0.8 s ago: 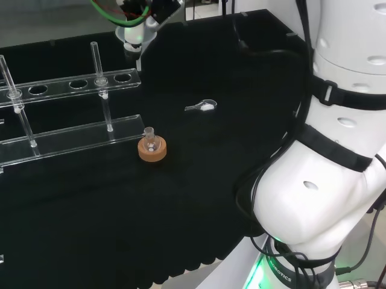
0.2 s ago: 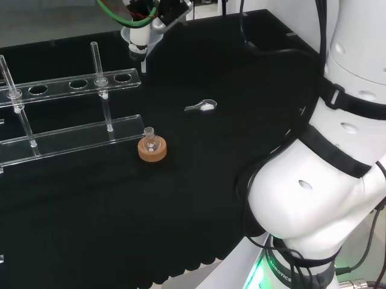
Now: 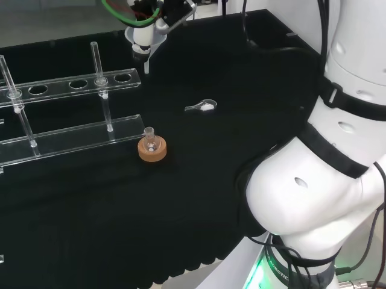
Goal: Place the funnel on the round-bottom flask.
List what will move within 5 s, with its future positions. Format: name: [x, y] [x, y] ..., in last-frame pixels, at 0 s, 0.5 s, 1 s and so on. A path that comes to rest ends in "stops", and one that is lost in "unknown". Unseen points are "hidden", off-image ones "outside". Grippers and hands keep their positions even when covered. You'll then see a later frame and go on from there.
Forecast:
translucent plastic funnel: [146, 42] [154, 42] [140, 87] [139, 100] [141, 104] [142, 106] [144, 108] [145, 111] [147, 114] [148, 116] [149, 117]
robot's hand: [144, 42] [153, 43] [135, 91] [136, 97] [139, 103] [141, 105] [142, 105] [143, 107] [145, 113] [146, 115] [147, 115]

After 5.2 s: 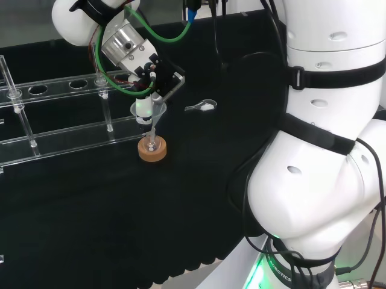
robot's hand: [147, 115] [147, 116] [148, 117] [153, 116] [151, 116] [150, 115] [147, 113] [140, 107] [131, 93] [131, 94] [139, 92]

